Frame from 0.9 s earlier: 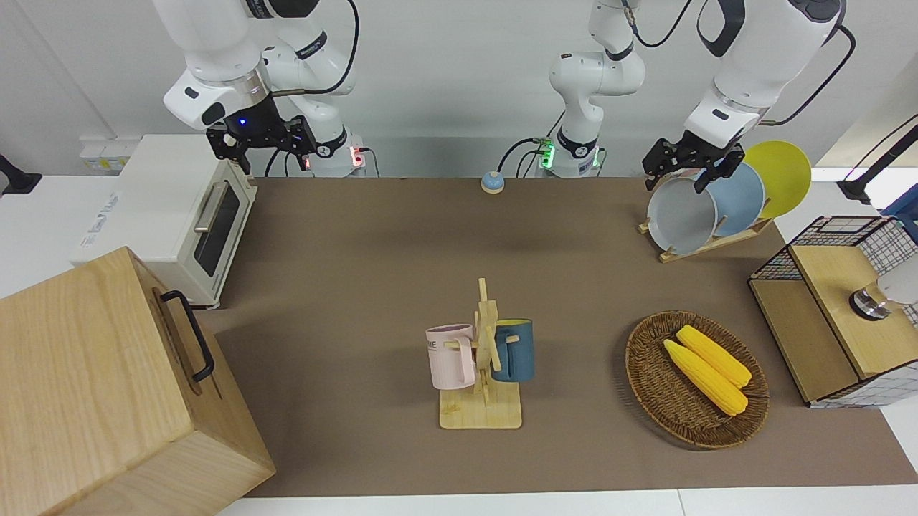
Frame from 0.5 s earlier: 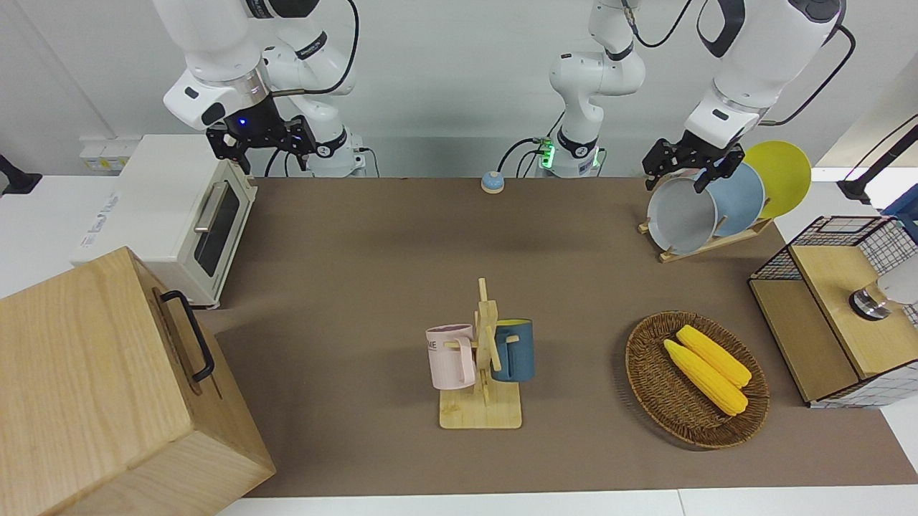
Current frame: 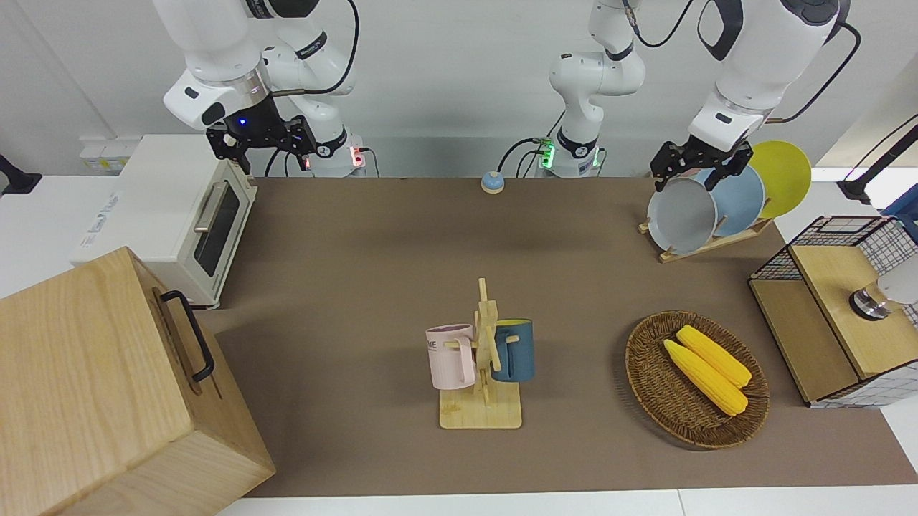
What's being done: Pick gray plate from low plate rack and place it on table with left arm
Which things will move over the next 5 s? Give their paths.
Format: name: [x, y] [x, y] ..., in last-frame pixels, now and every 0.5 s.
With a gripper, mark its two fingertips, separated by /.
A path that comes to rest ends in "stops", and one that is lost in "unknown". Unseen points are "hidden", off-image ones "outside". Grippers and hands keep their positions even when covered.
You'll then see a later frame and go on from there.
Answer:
gray plate: [683, 215] [683, 215] [683, 215] [683, 215] [683, 215] [683, 215] [683, 215] [690, 209] [705, 197] [720, 174] [717, 165]
right gripper: [658, 191]/[707, 191] [701, 183]/[749, 177] [715, 179]/[756, 173] [708, 184]/[748, 179] [692, 196]/[731, 192] [693, 203]/[709, 203] [694, 206]/[699, 208] [702, 200]/[706, 201] [718, 186]/[722, 186] [733, 162]/[737, 162] [729, 154]/[733, 155]

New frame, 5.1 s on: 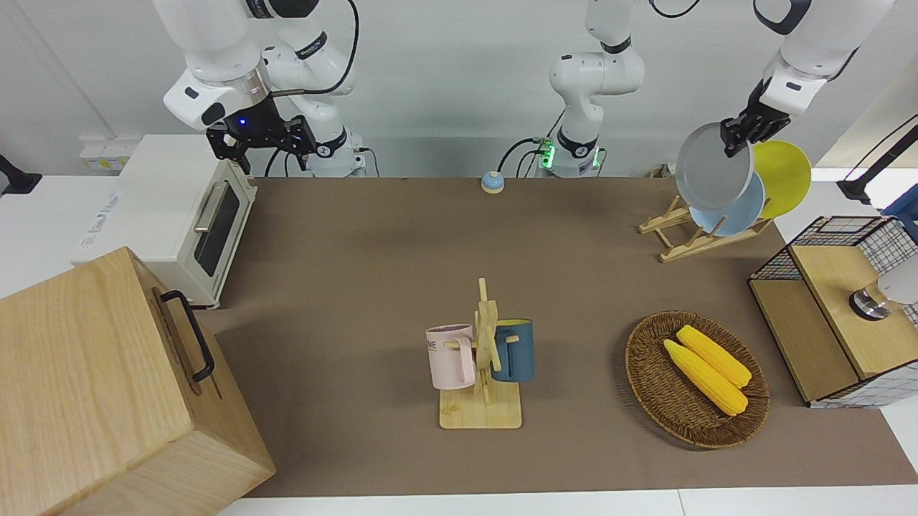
gray plate: [714, 166] [635, 196] [601, 211] [582, 222] [576, 227] [572, 230] [569, 236] [567, 244] [565, 251] stops
right gripper: [726, 155]/[730, 156] [649, 186]/[652, 188] [615, 204]/[617, 207] [595, 215]/[597, 219] [589, 220]/[590, 224] [583, 223]/[585, 227] [592, 221]/[594, 223] [604, 217]/[607, 216] [615, 214]/[620, 209] [652, 195]/[682, 191] [674, 183]/[720, 181]

